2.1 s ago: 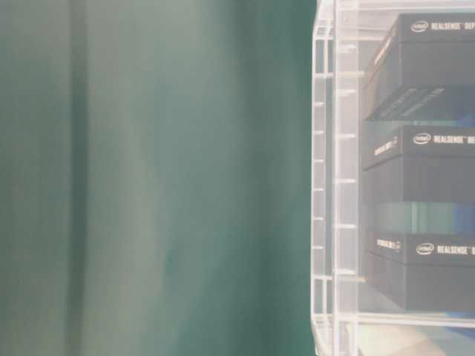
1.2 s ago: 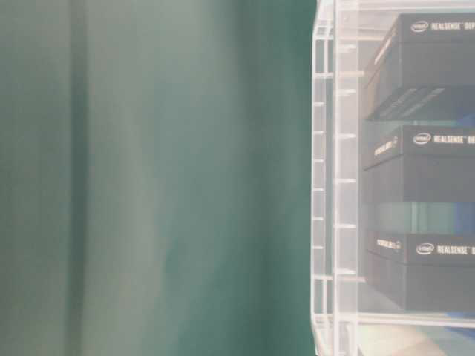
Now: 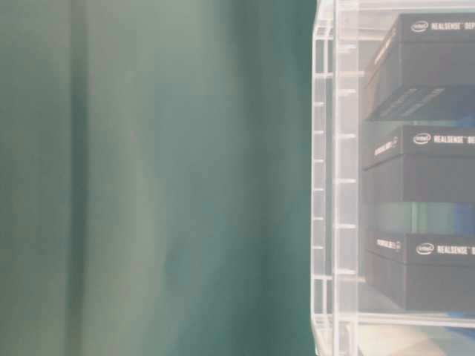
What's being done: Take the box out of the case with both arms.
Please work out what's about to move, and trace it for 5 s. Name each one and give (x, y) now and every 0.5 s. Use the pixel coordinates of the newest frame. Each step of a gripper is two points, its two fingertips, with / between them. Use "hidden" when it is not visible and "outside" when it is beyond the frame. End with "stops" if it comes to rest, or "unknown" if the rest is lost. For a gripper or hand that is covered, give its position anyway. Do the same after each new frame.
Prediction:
left gripper: outside (239, 345)/(244, 355) (247, 287)/(255, 342) (257, 237)/(265, 309) (265, 222)/(272, 294) (269, 217)/(277, 288) (270, 216)/(278, 288) (270, 216)/(278, 287) (270, 216)/(278, 287) (274, 216)/(282, 287) (298, 214)/(307, 286)
right gripper: outside (273, 6)/(275, 0) (283, 67)/(286, 21) (290, 106)/(295, 42) (292, 113)/(297, 49) (292, 116)/(298, 52) (292, 116)/(298, 52) (292, 116)/(298, 52) (292, 116)/(298, 52) (296, 114)/(301, 50) (316, 105)/(320, 41)

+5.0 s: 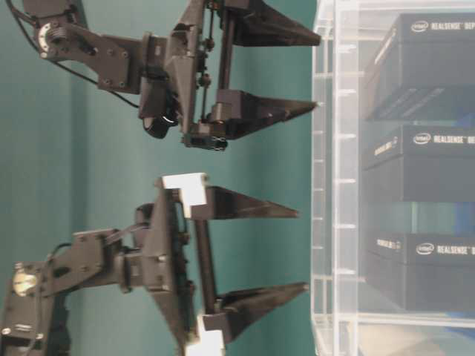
black RealSense camera box: (439, 268) (439, 268) (438, 266) (437, 266) (437, 267) (436, 269) (418, 270) (385, 271) (294, 274) (249, 276) (203, 279)
black RealSense camera box: (438, 69) (438, 70) (438, 71) (437, 70) (436, 68) (435, 65) (426, 59) (410, 50) (327, 52) (278, 54) (229, 56)
left gripper: (299, 214)/(308, 286) (352, 226)/(359, 299) (380, 223)/(386, 299) (387, 222)/(393, 295) (387, 229)/(393, 296) (387, 235)/(393, 296) (370, 235)/(374, 296) (342, 232)/(341, 296) (248, 233)/(251, 300) (206, 237)/(209, 305) (164, 240)/(166, 309)
right gripper: (317, 105)/(321, 40) (362, 113)/(367, 47) (389, 119)/(393, 51) (394, 117)/(399, 52) (395, 111)/(399, 51) (395, 105)/(399, 51) (385, 99)/(389, 46) (367, 93)/(370, 38) (282, 97)/(287, 39) (237, 97)/(242, 39) (192, 97)/(198, 39)

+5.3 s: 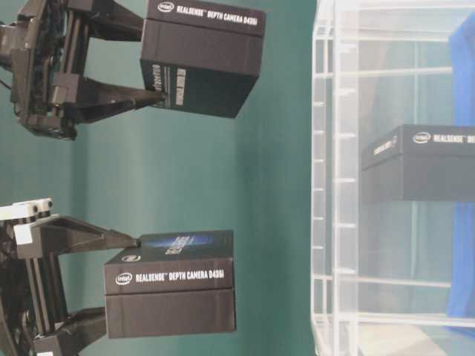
black RealSense camera box: (177, 280) (177, 283) (177, 283) (177, 283) (176, 284) (171, 284) (146, 297) (117, 337) (108, 355) (102, 355) (102, 355)
black RealSense camera box: (200, 58) (200, 60) (200, 60) (200, 60) (199, 59) (197, 55) (172, 33) (144, 0) (130, 0) (125, 0) (125, 0)
left gripper: (140, 243)/(141, 311) (141, 245)/(142, 314) (141, 245)/(142, 314) (141, 245)/(142, 314) (140, 245)/(140, 314) (135, 244)/(135, 316) (108, 246)/(104, 336) (65, 279)/(60, 355) (38, 314)/(33, 355) (33, 320)/(28, 355) (33, 320)/(28, 355)
right gripper: (165, 96)/(171, 39) (165, 99)/(171, 41) (165, 99)/(171, 41) (164, 99)/(170, 41) (163, 98)/(169, 40) (160, 95)/(166, 36) (132, 82)/(138, 12) (103, 43)/(108, 0) (76, 6)/(83, 0) (68, 0)/(76, 0) (69, 0)/(76, 0)

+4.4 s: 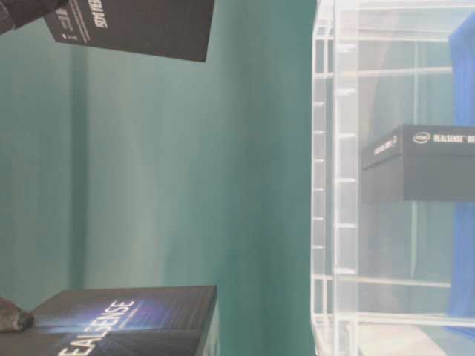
black RealSense camera box: (102, 355) (102, 355) (102, 355) (161, 355) (329, 355) (457, 355) (474, 355) (474, 355) hidden hidden hidden
black RealSense camera box: (125, 0) (125, 0) (125, 0) (170, 0) (320, 0) (457, 0) (474, 0) (474, 0) (474, 0) hidden hidden
left gripper: (33, 320)/(28, 355) (33, 320)/(28, 355) (33, 319)/(28, 355) (91, 330)/(84, 355) (252, 332)/(246, 355) (404, 352)/(398, 355) (474, 338)/(474, 355) (474, 343)/(474, 355) (474, 332)/(474, 355) (474, 329)/(474, 355) (442, 331)/(441, 355)
right gripper: (68, 0)/(76, 0) (69, 0)/(76, 0) (69, 0)/(76, 0) (113, 0)/(120, 0) (259, 1)/(266, 0) (403, 0)/(408, 0) (442, 0)/(446, 0) (450, 0)/(453, 0) (471, 0)/(471, 0) (474, 0)/(474, 0) (448, 0)/(447, 0)

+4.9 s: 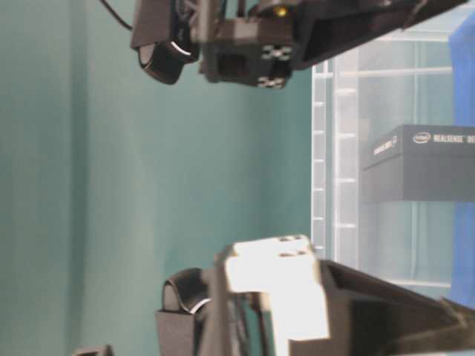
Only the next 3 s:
left gripper: (474, 326)/(474, 355) (310, 349)/(308, 355) (207, 354)/(198, 355) (142, 355)/(131, 355) outside outside outside
right gripper: (471, 0)/(471, 0) (354, 0)/(353, 0) (256, 0)/(256, 0) (194, 0)/(194, 0) outside outside outside

